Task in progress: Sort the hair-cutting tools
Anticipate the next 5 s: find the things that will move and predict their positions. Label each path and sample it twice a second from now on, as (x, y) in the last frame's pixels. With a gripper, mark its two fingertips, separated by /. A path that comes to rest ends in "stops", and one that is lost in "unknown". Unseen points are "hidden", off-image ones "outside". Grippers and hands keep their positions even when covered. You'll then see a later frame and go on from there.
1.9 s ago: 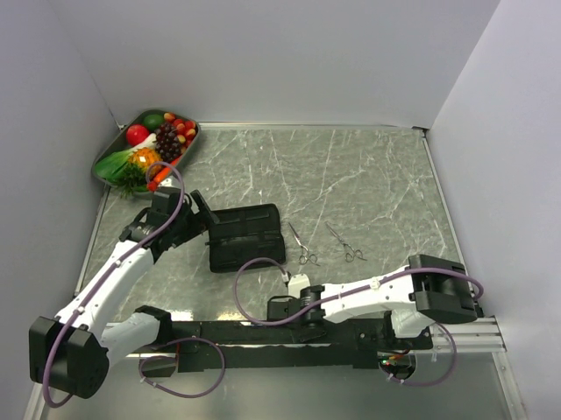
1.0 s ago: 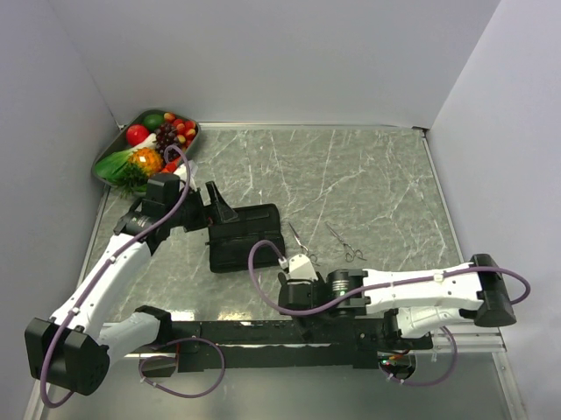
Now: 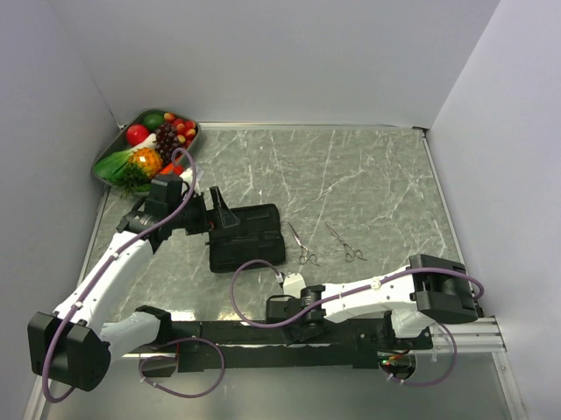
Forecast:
black comb: hidden hidden hidden (280, 287) (280, 275) (281, 268) (282, 264) (281, 258) (273, 245) (261, 232) (256, 227)
robot's left gripper: (214, 226)/(238, 221) (215, 226)/(239, 221) (218, 227)/(241, 222) (233, 229)/(252, 226) (258, 244)/(267, 244) (268, 258)/(273, 259) (272, 257)/(273, 257) (274, 256)/(274, 256) (266, 245)/(266, 245) (239, 230)/(239, 230) (233, 229)/(233, 229)
robot's right gripper: (292, 338)/(313, 329) (298, 336)/(311, 330) (301, 336)/(311, 332) (299, 320)/(307, 312) (307, 309)/(315, 300) (310, 301)/(317, 291) (310, 291)/(316, 281) (310, 290)/(317, 280) (294, 240)/(311, 231) (292, 208)/(302, 212) (282, 208)/(284, 213)

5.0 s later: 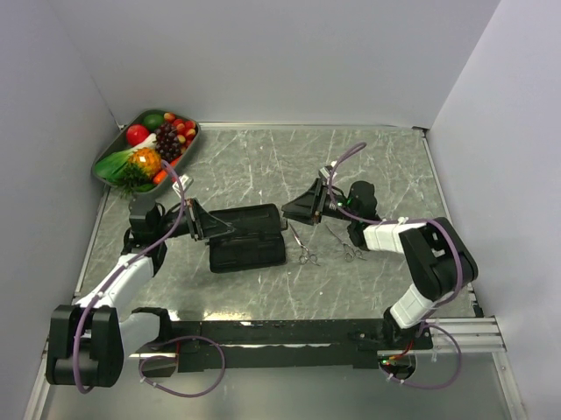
black zip tool case: (246, 238) (246, 238) (246, 238) (246, 238) (246, 238) (246, 238) (246, 238) (246, 238) (243, 240) (232, 251) (228, 263)
black comb: (256, 227) (257, 224) (257, 223) (260, 217) (266, 210) (274, 216) (277, 220) (274, 222) (273, 224) (269, 234) (266, 248)
robot's left gripper: (233, 228)/(233, 228) (232, 223)/(232, 223) (232, 224)/(232, 224) (227, 229)/(232, 225) (199, 231)/(215, 221) (194, 237)/(201, 231) (196, 230)/(200, 227) (201, 227)/(206, 224) (206, 226)/(210, 223) (211, 221)/(215, 219) (209, 230)/(212, 228)
robot's right gripper: (282, 208)/(283, 213) (279, 216)/(279, 219) (278, 217)/(278, 217) (280, 218)/(280, 218) (293, 208)/(293, 208) (298, 211)/(298, 211) (298, 219)/(298, 219) (297, 220)/(297, 220) (295, 220)/(295, 220) (291, 228)/(291, 228) (288, 248)/(288, 248)

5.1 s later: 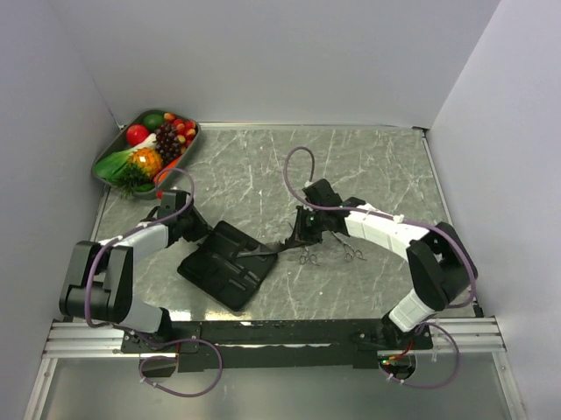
black zip tool case: (228, 265) (238, 251) (235, 249) stops
black comb: (266, 250) (273, 240) (268, 237) (261, 235) (256, 234) (251, 232) (249, 232) (248, 232) (247, 232) stops
robot's left gripper: (209, 231)/(212, 228) (208, 239)/(211, 237) (210, 243)/(212, 241) (210, 243)/(212, 241) (210, 243)/(212, 242) (209, 243)/(211, 241) (209, 243)/(211, 241) (209, 243)/(211, 241) (208, 243)/(210, 241) (207, 244)/(209, 242) (205, 247)/(207, 245)
robot's right gripper: (290, 245)/(290, 245) (295, 238)/(295, 238) (284, 241)/(284, 241) (275, 234)/(275, 234) (267, 233)/(267, 233) (264, 233)/(264, 233) (264, 234)/(264, 234) (264, 235)/(264, 235) (265, 236)/(265, 236) (265, 236)/(265, 236) (260, 237)/(260, 237)

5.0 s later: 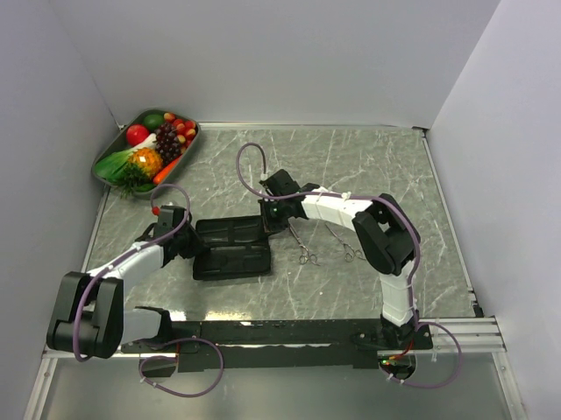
black zip tool case: (231, 248) (231, 248) (231, 248) (231, 248) (231, 248) (231, 248) (231, 248) (231, 248) (231, 248) (236, 245) (251, 235)
black comb: (244, 233) (241, 233) (238, 233) (237, 234) (237, 234) (237, 234) (237, 234) (237, 234) (237, 234) (242, 232) (260, 224)
robot's left gripper: (205, 246)/(207, 245) (204, 248)/(206, 246) (204, 248)/(206, 246) (204, 247)/(206, 246) (205, 246)/(207, 244) (199, 224)/(207, 218) (197, 239)/(207, 233) (200, 257)/(208, 252) (189, 249)/(200, 242) (195, 252)/(203, 247) (218, 227)/(225, 223)
robot's right gripper: (261, 237)/(261, 237) (258, 235)/(258, 235) (258, 234)/(258, 234) (267, 237)/(280, 233) (276, 227)/(288, 224) (289, 236)/(305, 231) (297, 248)/(315, 242) (296, 247)/(311, 240) (295, 247)/(310, 240) (295, 247)/(308, 240) (297, 246)/(303, 243)

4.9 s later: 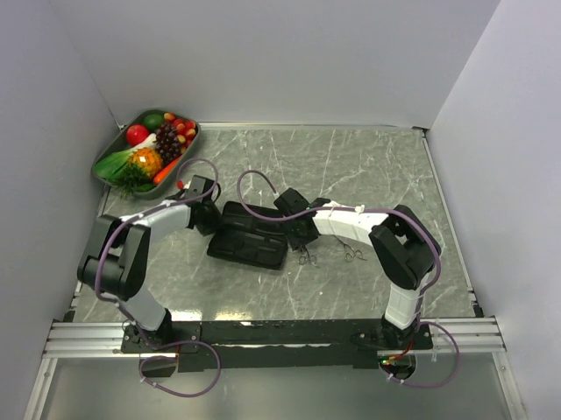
silver hair scissors: (303, 247) (306, 249) (309, 249) (310, 249) (305, 253) (296, 261) (287, 269) (280, 267) (273, 264) (266, 262) (266, 262)
robot's left gripper: (215, 231)/(222, 227) (211, 234)/(221, 229) (204, 240)/(214, 235) (212, 262)/(220, 259) (213, 269)/(222, 265) (211, 268)/(220, 263) (206, 256)/(215, 251) (204, 250)/(213, 245) (203, 246)/(211, 242) stops
robot's right gripper: (296, 246)/(305, 242) (304, 243)/(304, 243) (312, 248)/(312, 248) (310, 245)/(310, 245) (296, 245)/(296, 245) (291, 262)/(291, 262) (288, 268)/(288, 268) (277, 268)/(277, 268) (266, 264)/(266, 264) (264, 261)/(264, 261) (262, 261)/(262, 261)

